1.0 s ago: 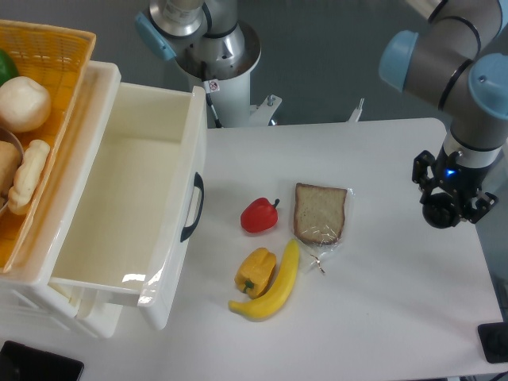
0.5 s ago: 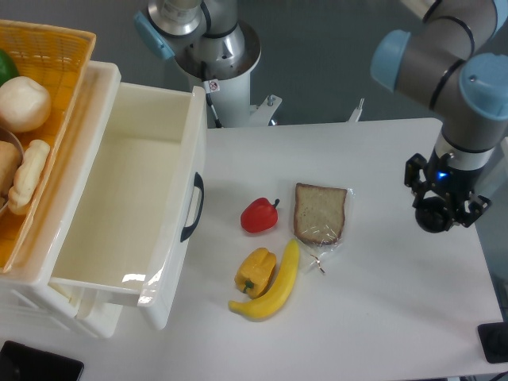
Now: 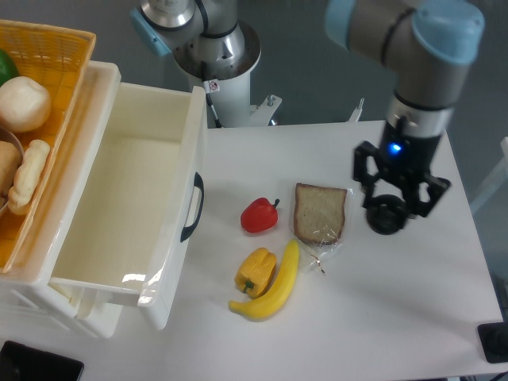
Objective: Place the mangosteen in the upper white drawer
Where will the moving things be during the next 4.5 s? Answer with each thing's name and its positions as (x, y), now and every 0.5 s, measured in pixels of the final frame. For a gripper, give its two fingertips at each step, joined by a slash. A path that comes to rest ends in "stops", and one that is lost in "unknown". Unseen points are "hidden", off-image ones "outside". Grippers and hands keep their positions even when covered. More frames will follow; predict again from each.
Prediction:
dark round mangosteen: (387, 214) (287, 196) (187, 179) (144, 175) (137, 184) (130, 202) (123, 226) (152, 215) (160, 211) (160, 212)
gripper: (382, 219)/(375, 215) (284, 209)/(277, 205) (175, 178)/(170, 173) (143, 179)/(137, 171) (140, 188)/(131, 175) (143, 205)/(129, 184) (144, 210)/(119, 172) (142, 205)/(111, 168) (258, 223)/(211, 196) (366, 224)/(321, 199)

